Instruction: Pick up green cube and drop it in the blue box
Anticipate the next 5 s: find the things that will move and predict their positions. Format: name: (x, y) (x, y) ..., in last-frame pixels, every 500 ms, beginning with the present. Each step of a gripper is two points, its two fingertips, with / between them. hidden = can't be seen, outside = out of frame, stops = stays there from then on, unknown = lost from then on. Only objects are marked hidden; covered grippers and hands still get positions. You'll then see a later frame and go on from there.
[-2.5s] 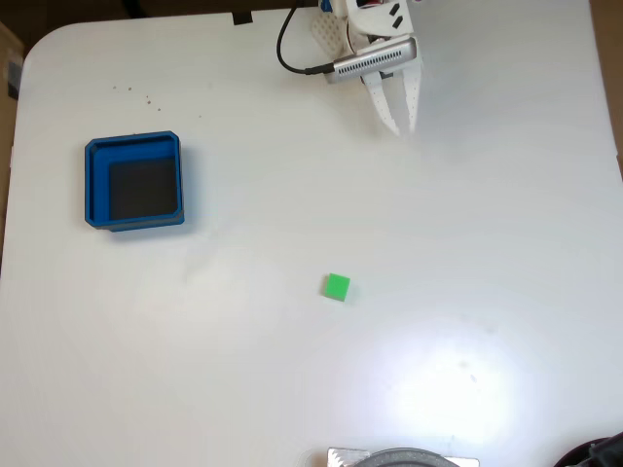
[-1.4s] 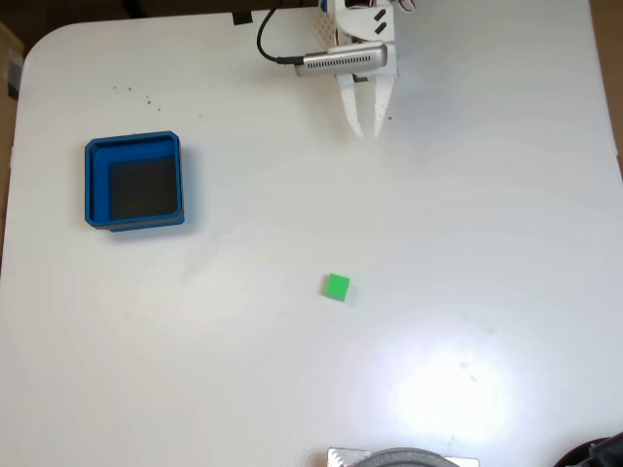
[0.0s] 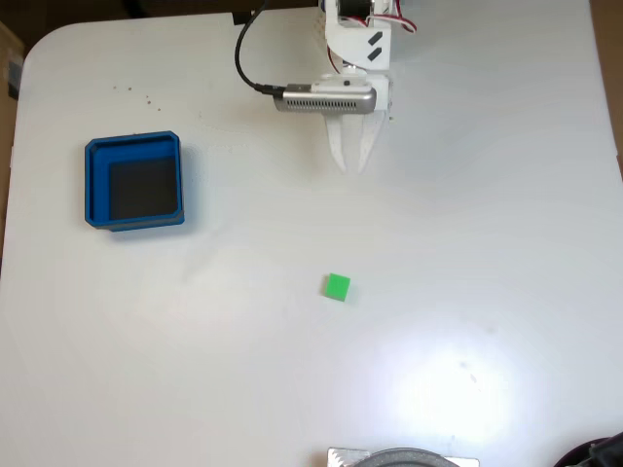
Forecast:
white robot gripper: (345, 171)/(359, 172) (342, 228)/(356, 229) (327, 267)/(342, 269) (322, 286)/(337, 288) (319, 277)/(332, 280) (317, 274)/(330, 279) (305, 269)/(333, 277) (289, 263)/(342, 278) (285, 262)/(355, 279) stops

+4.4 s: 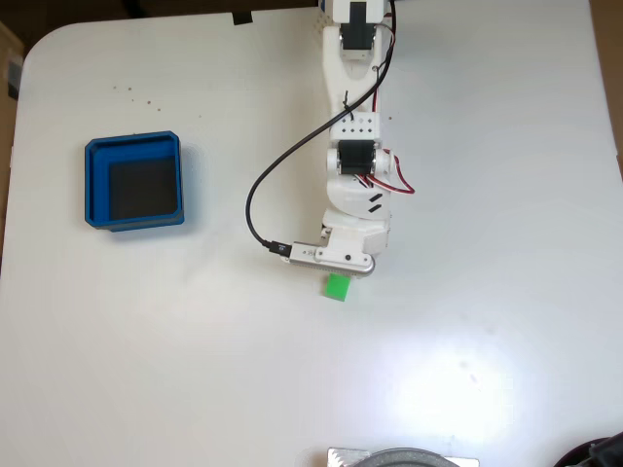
white robot gripper: (284, 262)/(355, 279) (284, 264)/(354, 280) (285, 267)/(354, 284) (286, 271)/(354, 288) (286, 274)/(355, 291) (285, 276)/(355, 294) (284, 278)/(356, 297) (308, 287)/(355, 298) (328, 292)/(355, 298) (326, 292)/(352, 297) (321, 285)/(347, 290)

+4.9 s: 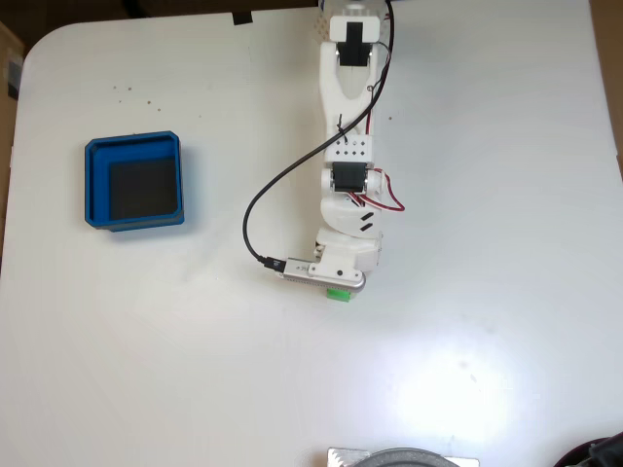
green cube: (340, 289) (315, 255) (290, 220) (262, 191) (219, 183) (175, 174) (128, 133) (124, 130) (131, 142) (141, 155) (138, 167)
white robot gripper: (326, 292)/(352, 297) (301, 257)/(327, 264) (277, 222)/(302, 231) (248, 192)/(273, 203) (204, 181)/(227, 195) (160, 171)/(181, 187) (113, 123)/(128, 146) (109, 119)/(123, 143) (116, 129)/(130, 154) (127, 144)/(140, 168) (124, 156)/(138, 180)

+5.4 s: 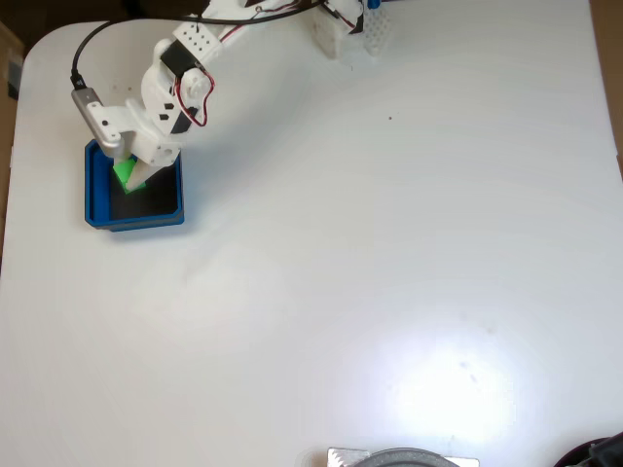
green cube: (128, 175) (121, 173) (121, 173) (123, 190) stops
white robot gripper: (115, 164)/(128, 189) (107, 162)/(120, 187) (107, 162)/(120, 187) (106, 163)/(119, 186) (104, 159)/(119, 186) (106, 153)/(120, 177) (123, 125)/(128, 135) (186, 88)/(192, 95) (226, 89)/(232, 94) (226, 87)/(232, 92) (325, 136)/(338, 136)

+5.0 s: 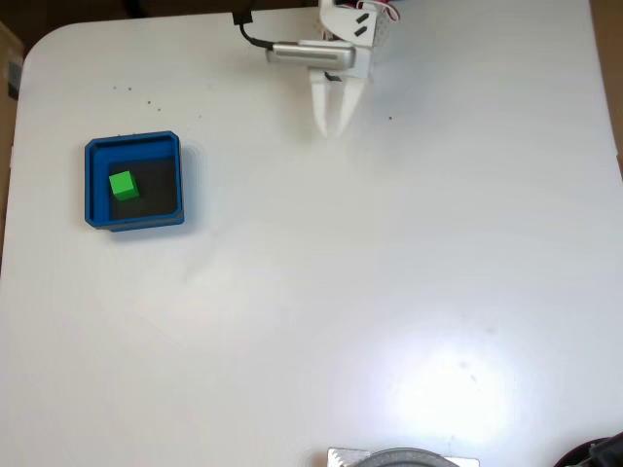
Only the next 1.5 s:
white robot gripper: (325, 136)/(338, 136) (346, 136)/(359, 136) (366, 136)/(379, 136) (383, 136)/(396, 136)

